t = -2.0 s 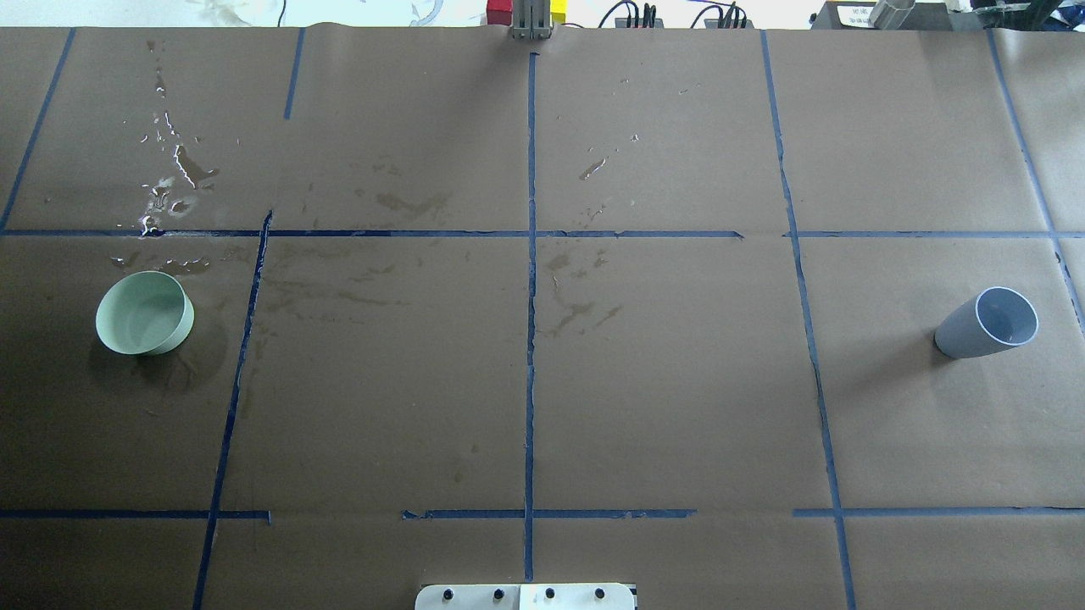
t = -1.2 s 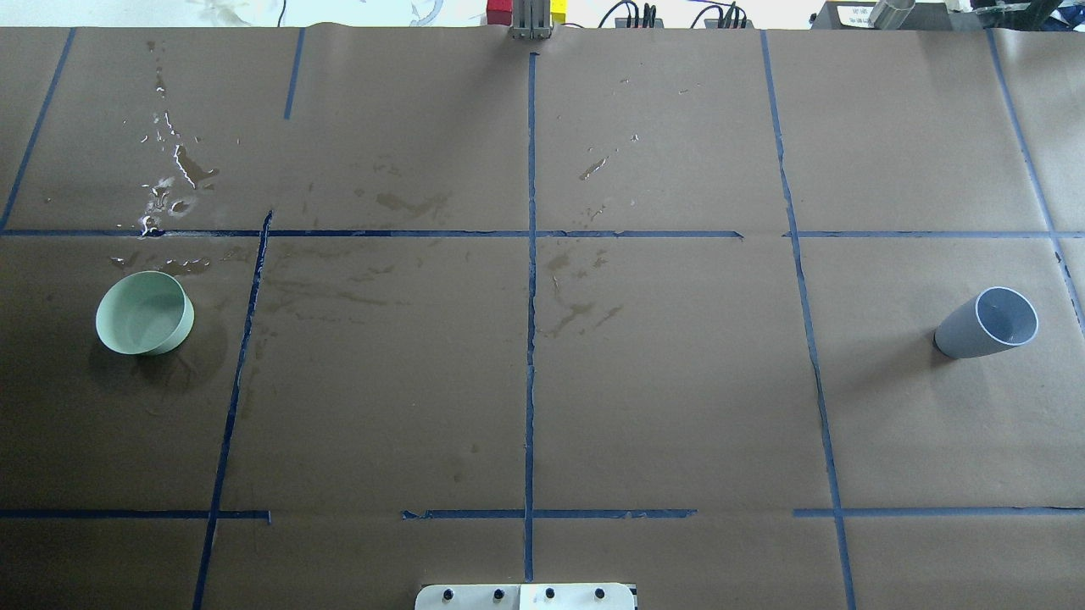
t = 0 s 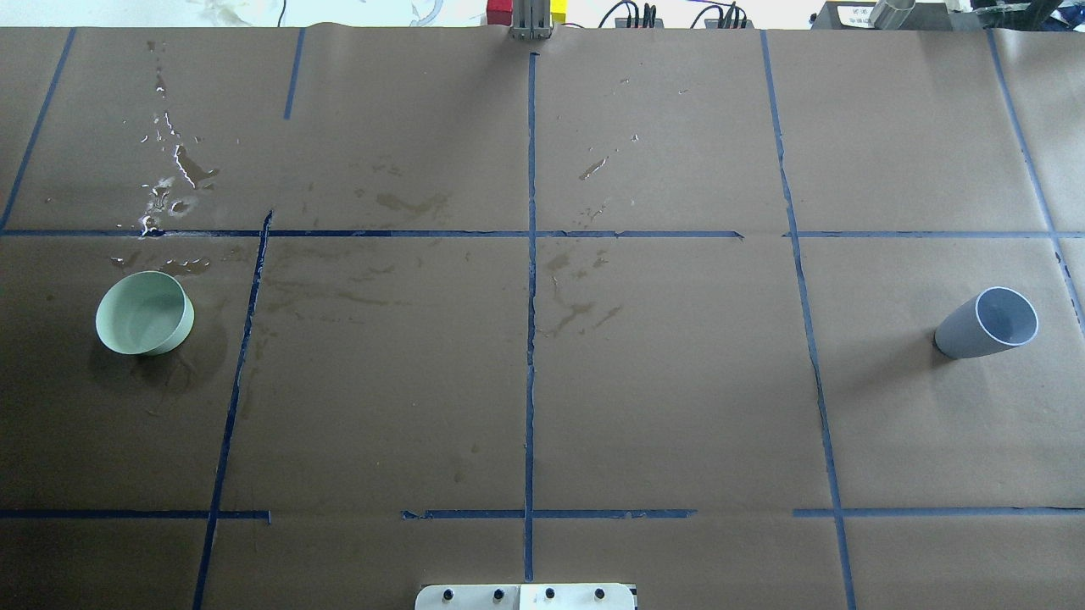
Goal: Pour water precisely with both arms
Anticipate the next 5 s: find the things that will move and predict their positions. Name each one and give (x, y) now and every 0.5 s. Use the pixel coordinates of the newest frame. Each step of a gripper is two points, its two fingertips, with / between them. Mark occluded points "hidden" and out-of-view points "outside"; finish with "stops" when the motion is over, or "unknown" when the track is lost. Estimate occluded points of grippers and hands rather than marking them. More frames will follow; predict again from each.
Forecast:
pale green bowl: (146, 313) (146, 313) (146, 313) (146, 313) (147, 314) (169, 306) (253, 277) (379, 278) (482, 302) (509, 309) (535, 316)
robot's left gripper: outside outside (10, 311)/(71, 302) (62, 321)/(117, 313) (81, 325)/(117, 320) (117, 315)/(125, 314) (218, 279)/(219, 279) (345, 278)/(346, 278) (453, 312)/(454, 312) (495, 321)/(496, 320) (492, 323)/(496, 323)

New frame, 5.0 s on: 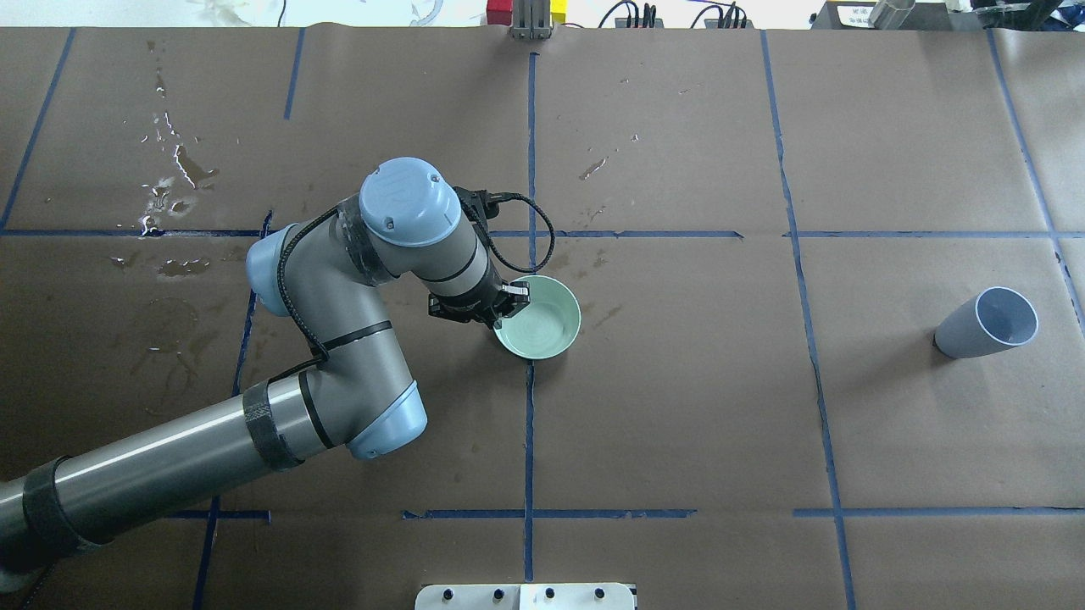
robot's left gripper: (492, 323)/(496, 323) (482, 321)/(509, 318) (449, 308)/(504, 301) (434, 303)/(490, 296) (398, 299)/(454, 290) (372, 290)/(429, 281) (360, 287)/(418, 277) stops
robot's right gripper: outside outside outside outside outside (1055, 356)/outside (1037, 358)/outside (1004, 355)/(1061, 345) (994, 348)/(1056, 340) (984, 349)/(1047, 342) (980, 353)/(1045, 345)

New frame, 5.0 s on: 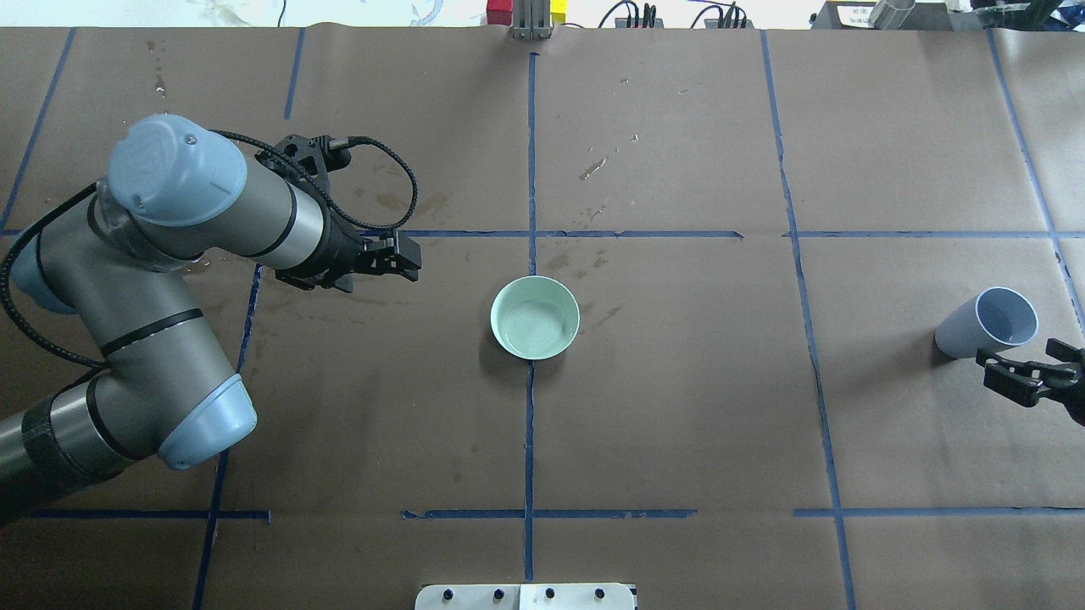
robot's right gripper: (979, 354)/(1043, 346) (978, 357)/(1044, 349) (969, 357)/(1033, 349) (964, 349)/(1028, 343) (952, 345)/(1015, 339) (939, 345)/(1000, 337) (943, 343)/(1005, 335) (950, 336)/(1012, 328) (950, 328)/(1012, 321) (944, 322)/(1007, 316) (945, 315)/(1007, 309)

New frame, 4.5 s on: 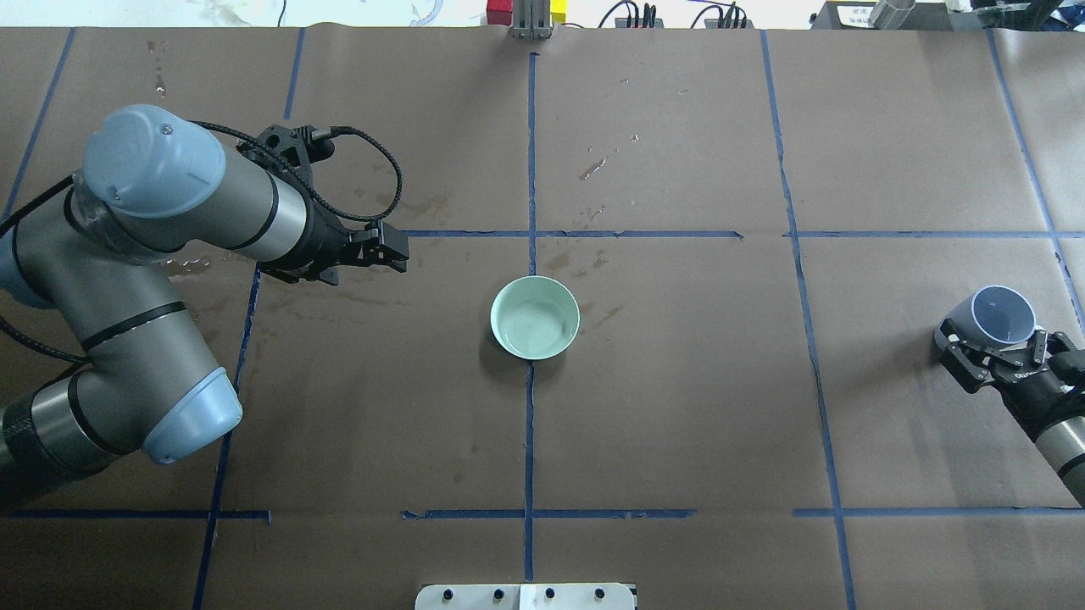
blue-grey cup: (985, 322) (983, 320) (976, 314) (958, 301) (941, 288) (853, 269) (729, 260) (642, 278) (621, 290) (612, 297) (608, 297)
robot's right gripper: (945, 322)/(1007, 315) (944, 314)/(1007, 309) (943, 310)/(1002, 305) (948, 303)/(1003, 298) (913, 283)/(971, 275) (824, 250)/(888, 239) (687, 259)/(750, 244) (608, 277)/(668, 260) (594, 294)/(649, 274) (578, 299)/(628, 276) (576, 301)/(622, 275)

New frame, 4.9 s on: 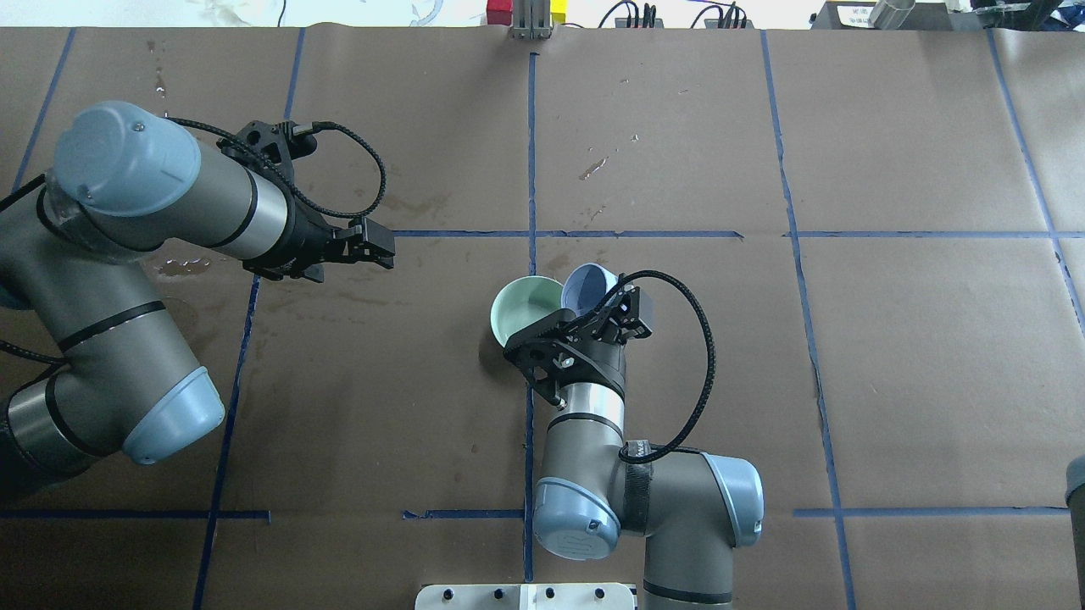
blue-grey cup: (607, 297) (610, 297) (614, 297) (617, 297) (604, 289) (592, 282) (579, 275) (656, 271) (800, 284) (927, 304) (989, 315)
robot's right gripper: (575, 300)/(622, 276) (581, 301)/(622, 272) (585, 300)/(621, 268) (589, 300)/(622, 266) (584, 297)/(618, 263) (560, 289)/(607, 261) (553, 276)/(609, 255) (630, 270)/(692, 257) (757, 280)/(815, 274) (899, 292)/(952, 289) (959, 306)/(1009, 303)

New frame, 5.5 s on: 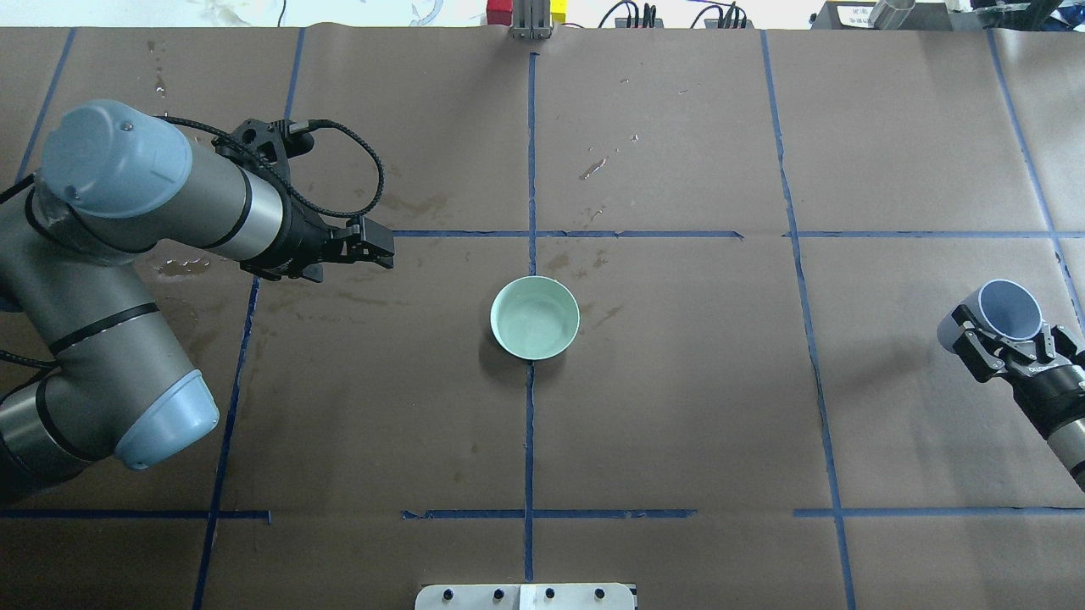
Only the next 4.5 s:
robot's left gripper: (323, 273)/(388, 261) (323, 273)/(388, 260) (323, 273)/(388, 261) (323, 273)/(387, 261) (323, 273)/(388, 261) (323, 273)/(388, 260) (324, 273)/(389, 259) (323, 273)/(389, 259) (297, 279)/(364, 265) (294, 285)/(361, 272)
robot's right gripper: (957, 308)/(1008, 306) (953, 309)/(1004, 306) (945, 307)/(995, 305) (941, 306)/(991, 304) (940, 308)/(997, 305) (947, 306)/(1005, 303) (955, 303)/(1013, 300) (966, 300)/(1025, 297) (971, 285)/(1030, 281) (1004, 254)/(1067, 249)

